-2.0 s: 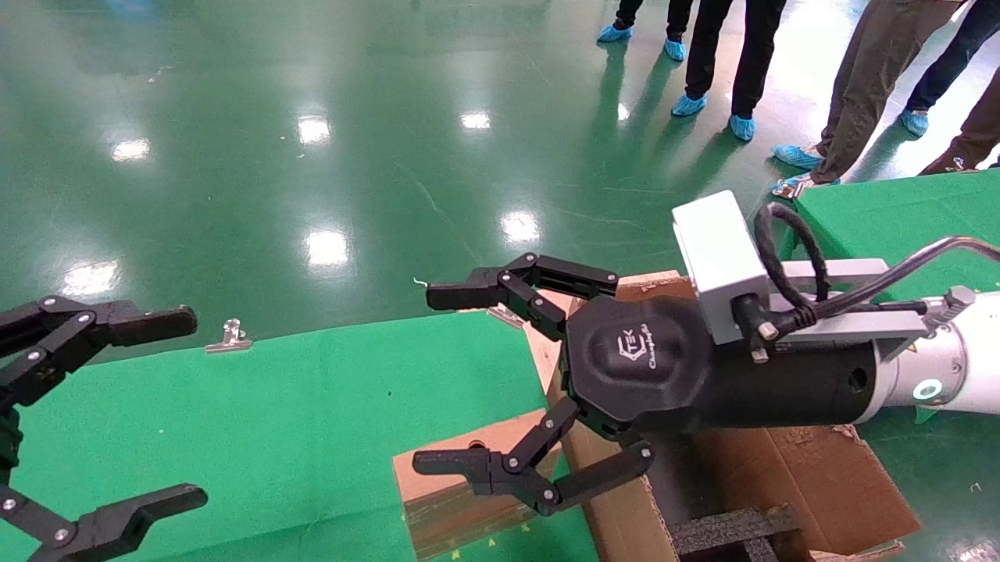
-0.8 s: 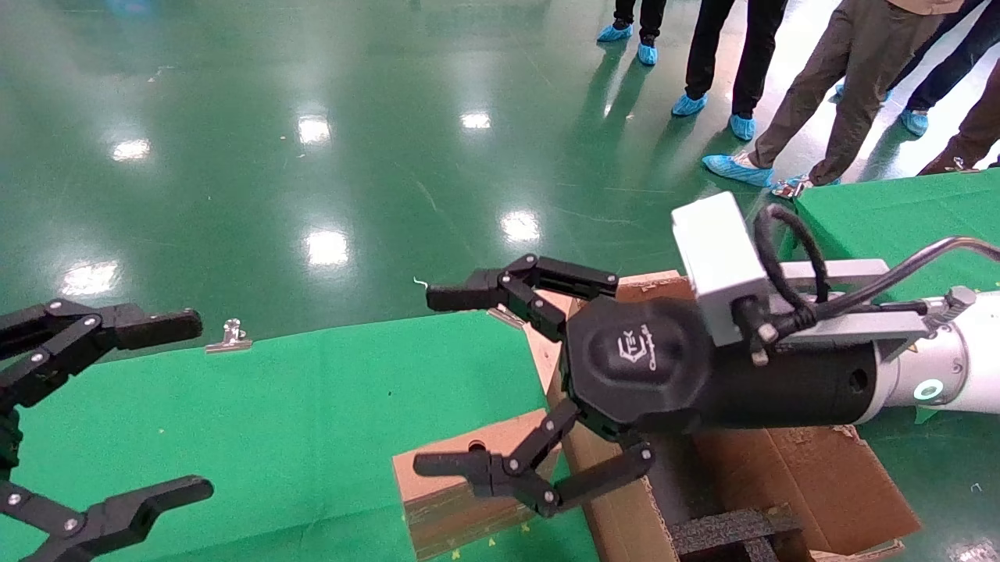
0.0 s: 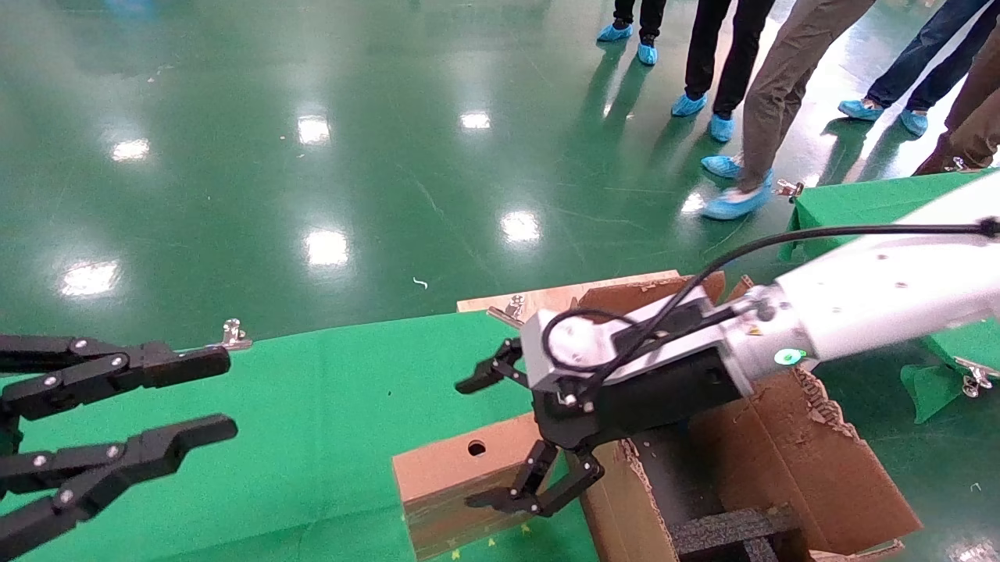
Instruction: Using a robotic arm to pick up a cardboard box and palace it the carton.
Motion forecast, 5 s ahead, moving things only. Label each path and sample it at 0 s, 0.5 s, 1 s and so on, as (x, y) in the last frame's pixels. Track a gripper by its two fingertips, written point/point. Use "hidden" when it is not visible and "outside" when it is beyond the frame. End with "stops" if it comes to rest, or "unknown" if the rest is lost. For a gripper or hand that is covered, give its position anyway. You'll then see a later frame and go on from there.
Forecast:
small brown cardboard box: (475, 482) (475, 482) (476, 483) (477, 485) (479, 493) (486, 484) (504, 388) (521, 293) (625, 270) (705, 293) (732, 312)
robot's left gripper: (150, 441)/(143, 369) (155, 413)/(153, 392) (155, 406)/(154, 398) (155, 409)/(154, 395) (152, 434)/(146, 374) (135, 472)/(126, 349) (121, 492)/(112, 339) stops
robot's right gripper: (476, 481)/(466, 392) (510, 493)/(487, 418) (533, 499)/(498, 432) (535, 498)/(499, 435) (527, 494)/(499, 444) (514, 480)/(500, 455) (514, 381)/(506, 361) (546, 252)/(541, 232) (659, 239)/(656, 221) (780, 289)/(779, 273) (791, 308)/(791, 293)

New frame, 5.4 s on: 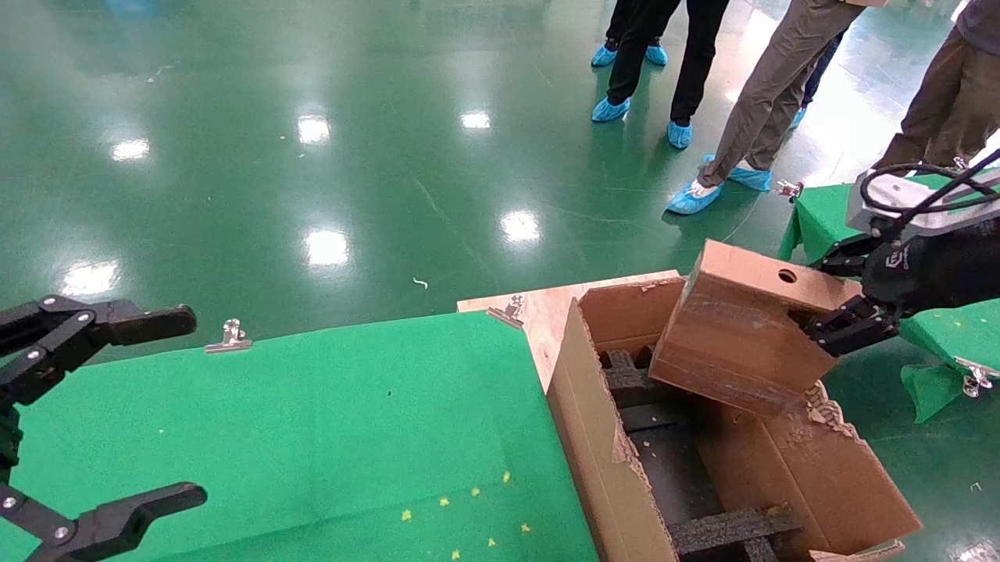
small brown cardboard box: (753, 328) (762, 357) (771, 360) (776, 369) (789, 376) (789, 383) (773, 397) (759, 414) (756, 430) (753, 442) (750, 446)
robot's right gripper: (786, 313)/(789, 299) (787, 334)/(795, 326) (797, 330)/(807, 323) (796, 345)/(807, 340) (810, 356)/(823, 353) (803, 365)/(817, 362) (782, 377)/(795, 374) (766, 401)/(779, 399) (759, 431)/(771, 429) (755, 450)/(766, 448) (748, 453)/(760, 451)

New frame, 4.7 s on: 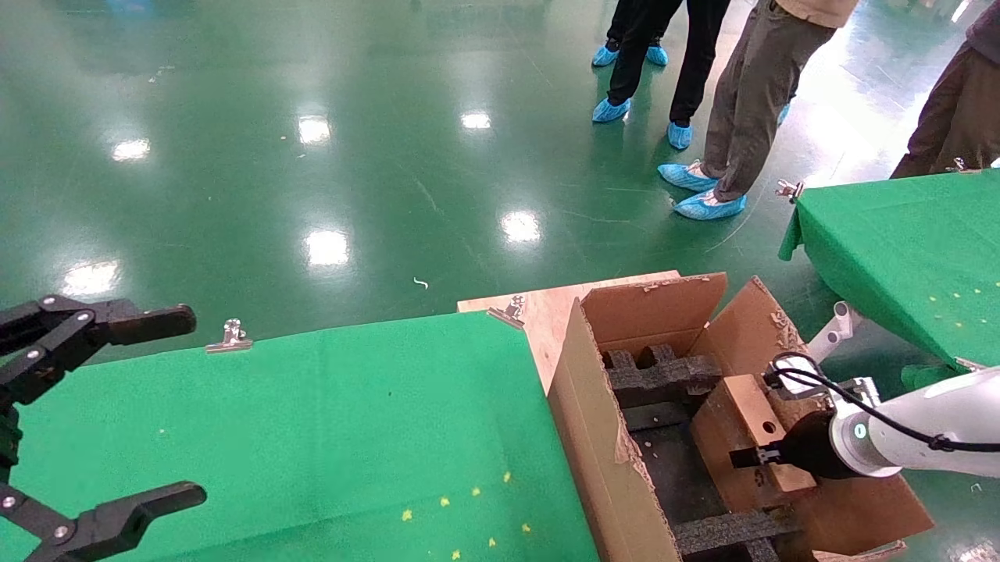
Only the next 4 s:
small brown cardboard box: (752, 445) (748, 446) (737, 450) (726, 454) stops
robot's right gripper: (752, 452)/(764, 450) (747, 452)/(760, 450) (740, 437)/(767, 434) (689, 330)/(734, 327) (624, 250)/(674, 251) (593, 264)/(642, 261) (514, 308)/(558, 287) (451, 352)/(485, 304) (422, 396)/(440, 308)

